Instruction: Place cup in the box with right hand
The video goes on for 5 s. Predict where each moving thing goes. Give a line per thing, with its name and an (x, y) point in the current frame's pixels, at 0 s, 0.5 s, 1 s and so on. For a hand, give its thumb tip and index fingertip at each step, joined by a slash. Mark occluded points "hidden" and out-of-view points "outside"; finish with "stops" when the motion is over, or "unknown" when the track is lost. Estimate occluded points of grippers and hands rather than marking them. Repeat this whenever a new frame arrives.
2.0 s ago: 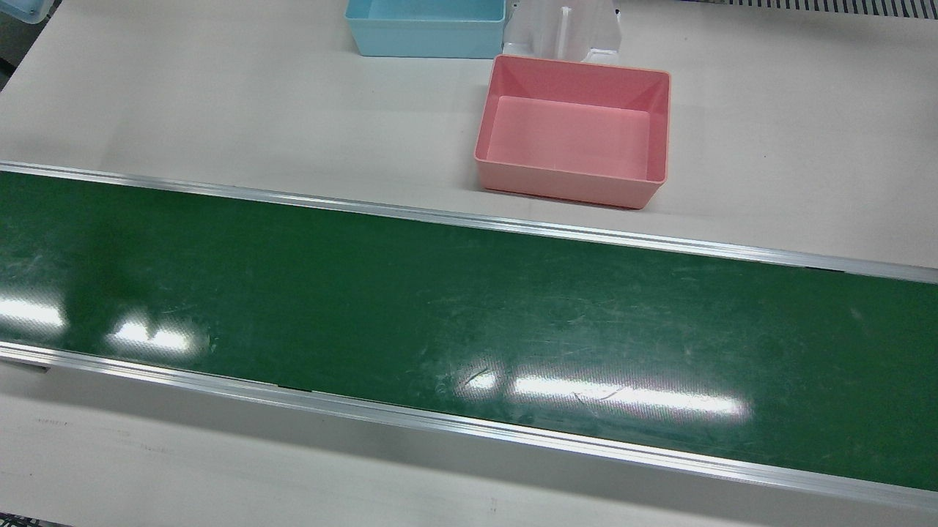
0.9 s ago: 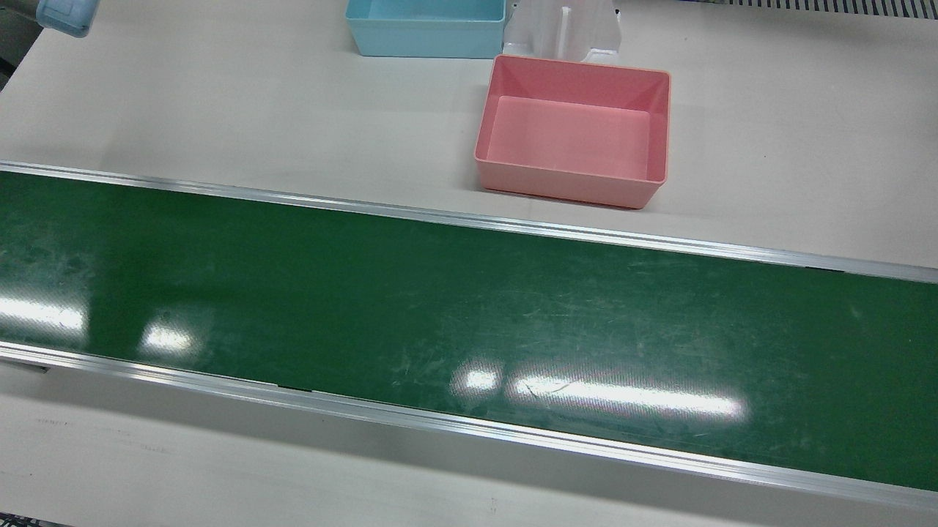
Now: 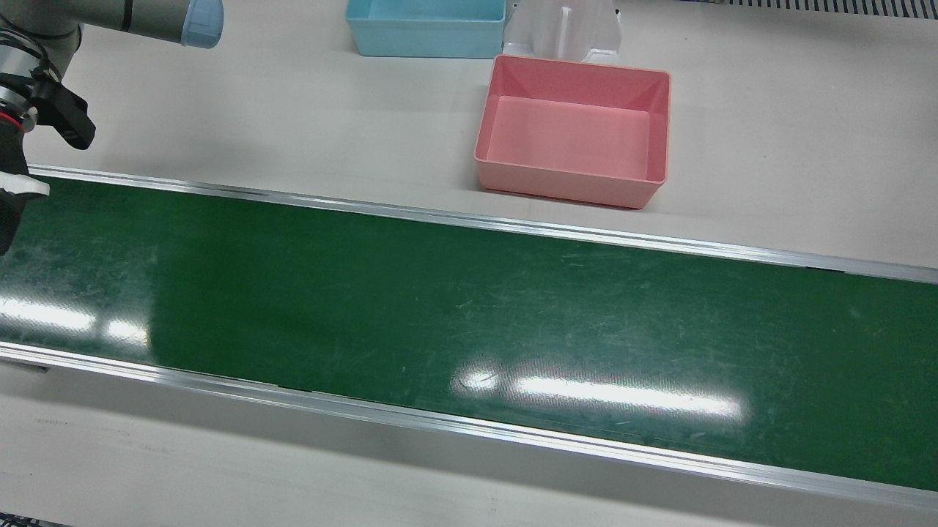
light blue plastic cup: hidden hidden hidden hidden hidden hidden hidden (929, 382) (920, 378) (906, 371) (885, 364)
white five-fingered robot hand: (47, 190)/(0, 310) (87, 237)/(16, 365) (175, 246)/(101, 370) (270, 248)/(198, 366) (333, 240)/(260, 365) (368, 222)/(293, 366) (403, 205)/(325, 367) (402, 199)/(341, 349) (402, 201)/(348, 344) (404, 209)/(350, 348) (402, 220)/(349, 350)

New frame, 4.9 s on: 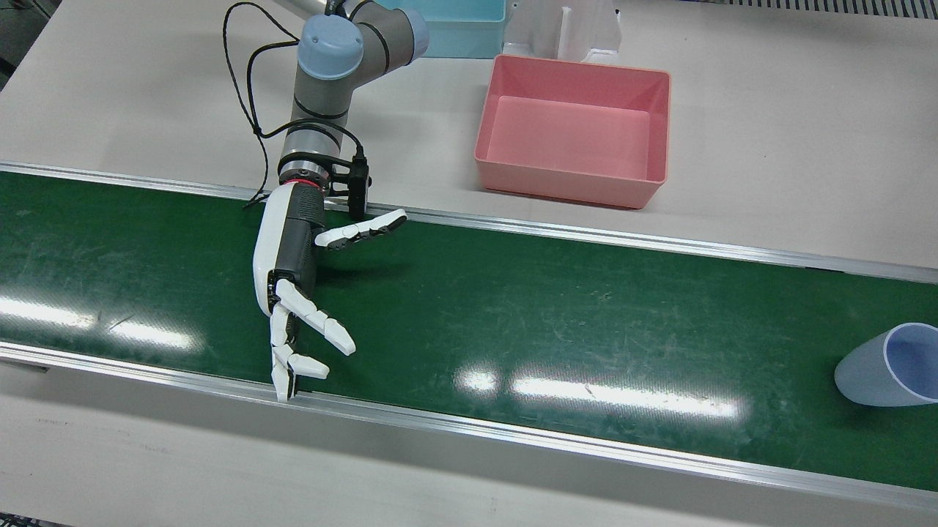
light blue plastic cup: (896, 366) (859, 360) (822, 353) (784, 348) (753, 344) (721, 339) (689, 334) (656, 330) (623, 325) (593, 320) (560, 316)
white five-fingered robot hand: (405, 215)/(352, 351) (397, 231)/(344, 346) (387, 244)/(331, 343) (365, 244)/(290, 356) (354, 227)/(282, 347) (344, 209)/(274, 337) (333, 191)/(265, 328) (347, 206)/(285, 340) (362, 221)/(305, 353) (375, 205)/(320, 354) (384, 206)/(332, 360)

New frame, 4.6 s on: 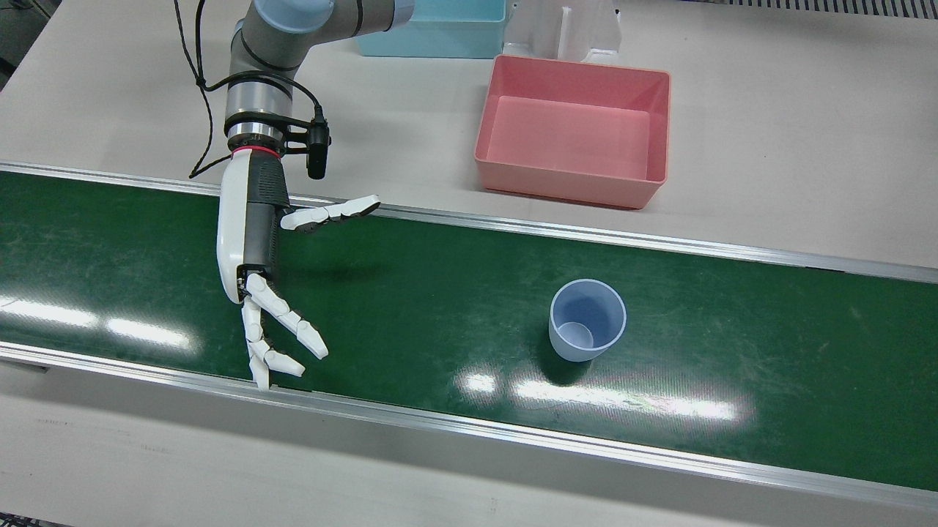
light blue plastic cup: (586, 319) (551, 314) (515, 310) (481, 305) (451, 301) (421, 297) (391, 293) (361, 290) (350, 277) (390, 208) (431, 139)
white five-fingered robot hand: (378, 201)/(324, 354) (386, 207)/(335, 362) (394, 214)/(346, 369) (401, 220)/(356, 374) (405, 221)/(362, 372) (408, 222)/(369, 370) (411, 230)/(371, 370) (412, 247)/(368, 370) (398, 270)/(379, 340) (426, 191)/(428, 267) (455, 112)/(477, 195)

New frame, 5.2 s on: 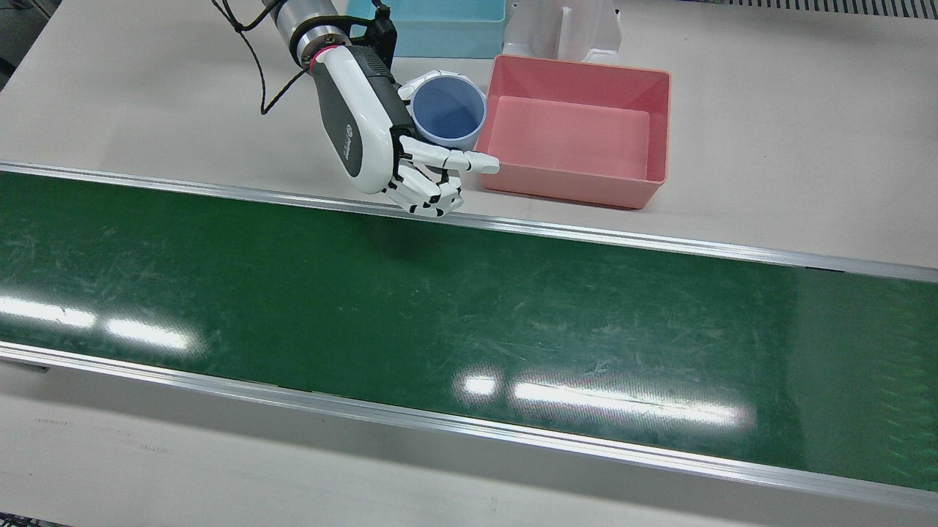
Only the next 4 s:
light blue plastic cup: (447, 111) (513, 81) (579, 51) (589, 50) (591, 78) (593, 129) (599, 152) (607, 163) (613, 170)
white five-fingered robot hand: (466, 81)/(497, 165) (521, 50)/(560, 127) (576, 20)/(624, 88) (596, 18)/(631, 95) (600, 13)/(628, 96) (592, 4)/(621, 89) (452, 58)/(455, 146) (251, 140)/(215, 233) (125, 192)/(65, 288)

